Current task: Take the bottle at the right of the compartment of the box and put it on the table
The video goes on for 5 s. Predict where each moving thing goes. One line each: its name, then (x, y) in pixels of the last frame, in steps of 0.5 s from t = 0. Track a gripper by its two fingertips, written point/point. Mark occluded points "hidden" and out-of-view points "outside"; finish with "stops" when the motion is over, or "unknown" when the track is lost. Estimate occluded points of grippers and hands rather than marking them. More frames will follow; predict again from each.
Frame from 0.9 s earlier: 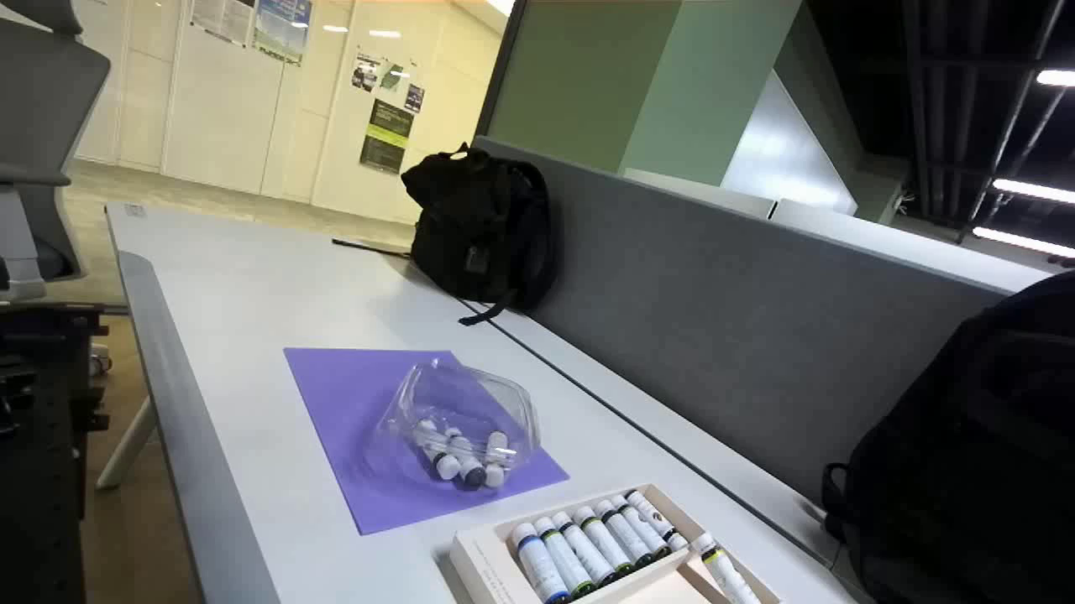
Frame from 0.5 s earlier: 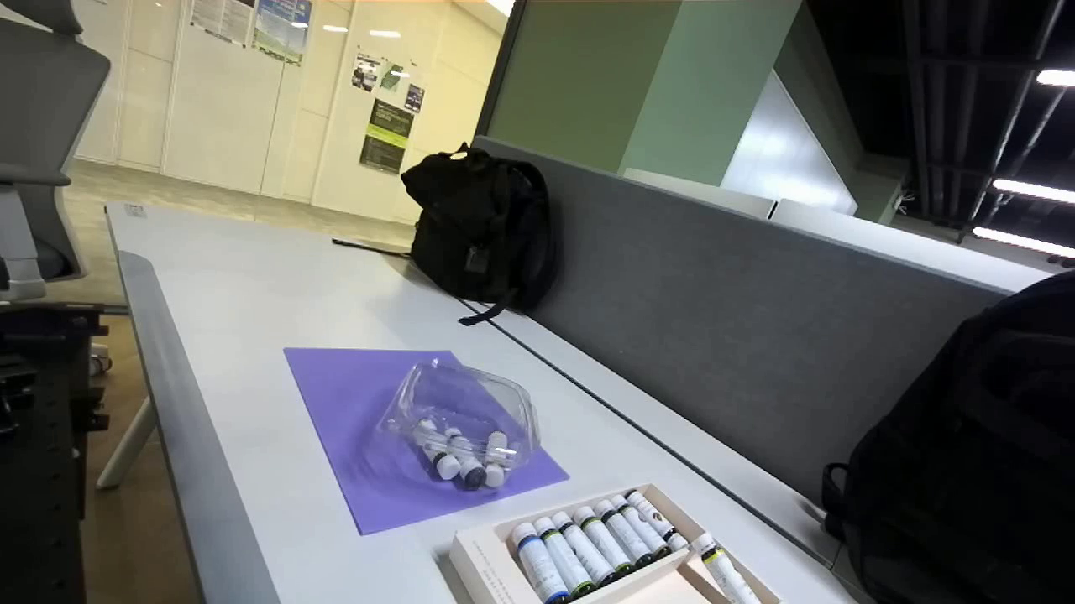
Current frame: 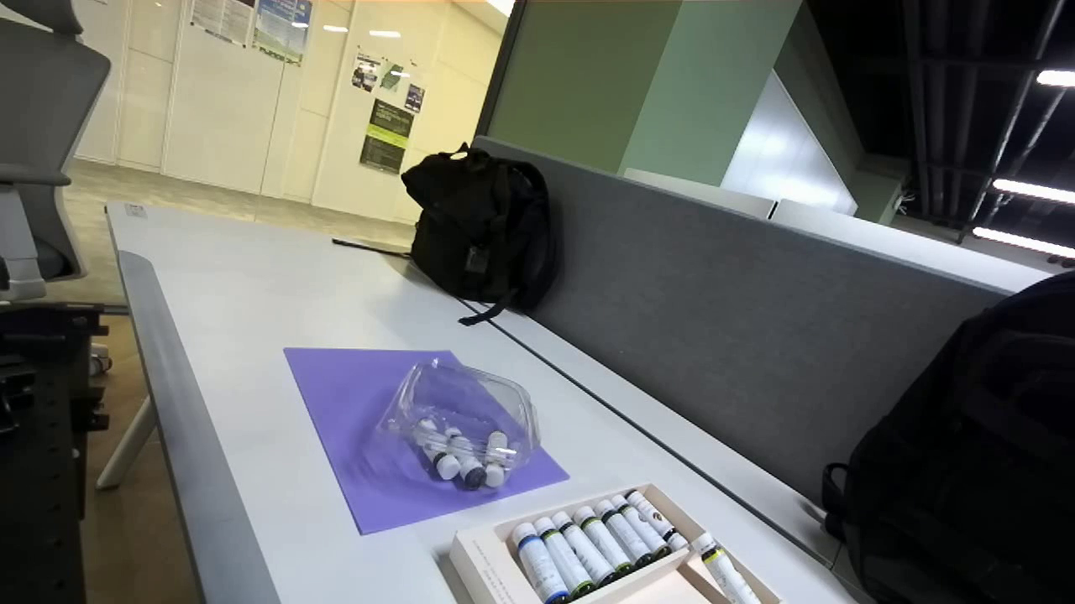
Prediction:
gripper: outside outside outside/(560, 5) (702, 71)/(611, 83) (789, 273)/(678, 253) (875, 377)/(730, 346) (873, 367)/(729, 338) (907, 389)/(766, 372) (944, 464)/(830, 465) (940, 486)/(833, 488) (909, 502)/(816, 512)

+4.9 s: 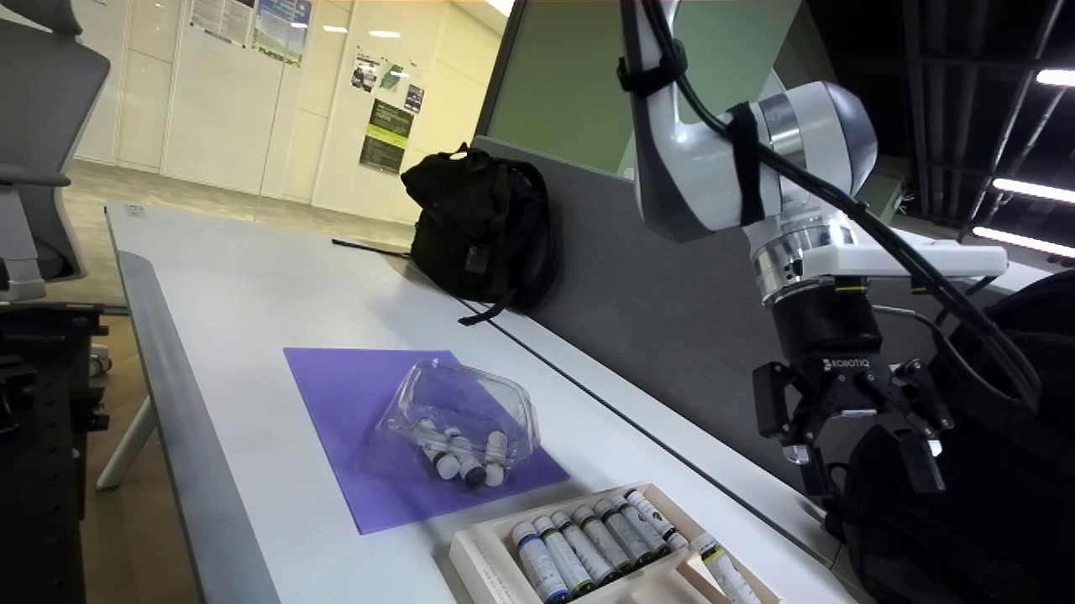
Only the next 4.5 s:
white bottle with yellow-green ends: (727, 575) (727, 575) (727, 575) (727, 575) (728, 581) (747, 533) (710, 459) (643, 416) (597, 436) (591, 446)
gripper: (926, 491)/(825, 496) (847, 530)/(770, 547) (779, 543)/(712, 561) (740, 554)/(697, 569) (731, 564)/(713, 571) (753, 537)/(734, 542) (726, 429)/(710, 433) (640, 396)/(627, 400) (596, 429)/(583, 433) (604, 422)/(578, 428)

